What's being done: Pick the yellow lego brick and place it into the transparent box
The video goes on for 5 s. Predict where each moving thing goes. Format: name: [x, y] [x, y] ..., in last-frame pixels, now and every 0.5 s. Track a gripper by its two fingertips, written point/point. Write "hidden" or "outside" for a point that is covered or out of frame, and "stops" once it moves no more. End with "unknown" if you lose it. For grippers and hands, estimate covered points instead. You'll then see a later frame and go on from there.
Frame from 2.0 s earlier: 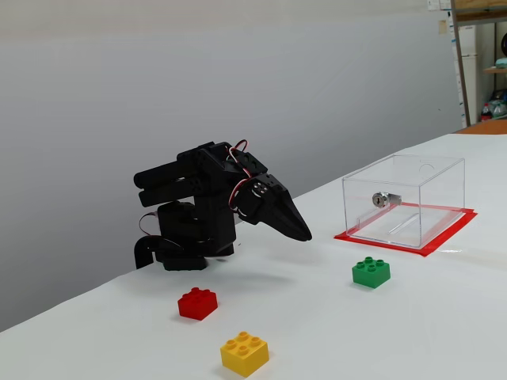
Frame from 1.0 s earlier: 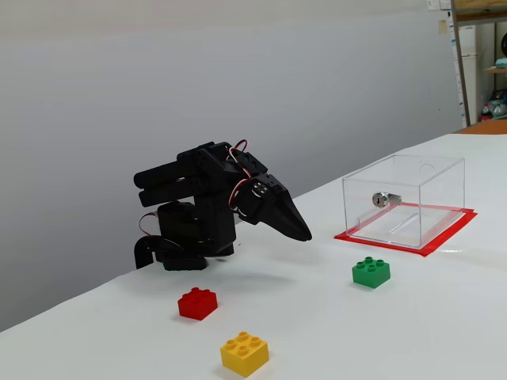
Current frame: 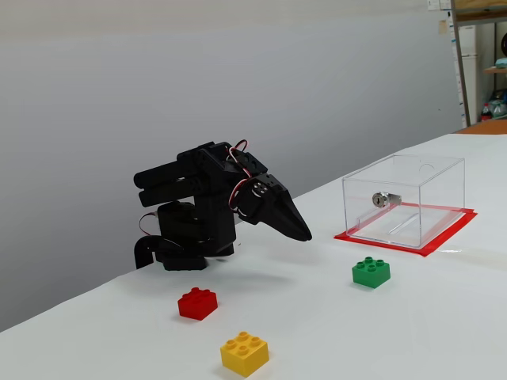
gripper: [303, 253]/[303, 253] [303, 253]/[303, 253] [305, 245]/[305, 245] [308, 203]/[308, 203] [311, 182]/[310, 182] [255, 208]/[255, 208] [215, 253]/[207, 254] [218, 280]/[173, 288] [246, 296]/[206, 304] [250, 296]/[215, 304] [240, 312]/[198, 319]

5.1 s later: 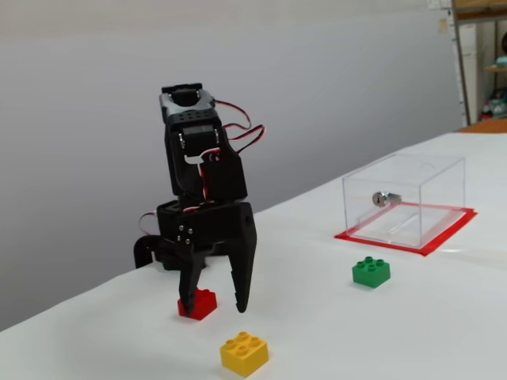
yellow lego brick: [245, 354] [245, 354] [245, 354] [245, 354] [245, 354] [246, 355] [250, 356] [311, 231] [339, 192] [367, 154] [390, 129]
gripper: [237, 313]/[199, 319] [247, 293]/[220, 301] [228, 329]/[208, 329] [257, 349]/[232, 347] [257, 365]/[230, 360] [256, 374]/[234, 368] [258, 373]/[244, 370] [327, 234]/[309, 243] [401, 121]/[390, 132] [398, 94]/[398, 100] [395, 117]/[397, 123]

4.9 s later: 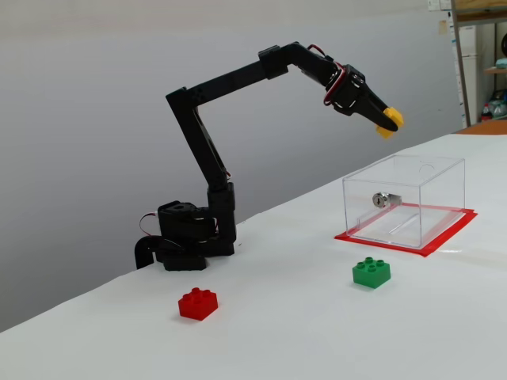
yellow lego brick: [390, 123] [393, 154] [396, 186] [398, 217] stops
gripper: [394, 116]/[396, 122] [400, 135]/[403, 140] [400, 135]/[403, 141] [400, 135]/[405, 146] [402, 133]/[408, 143] [384, 124]/[384, 124] [322, 181]/[322, 181] [317, 204]/[317, 204] [315, 230]/[315, 230] [316, 240]/[316, 240] [310, 247]/[309, 247]

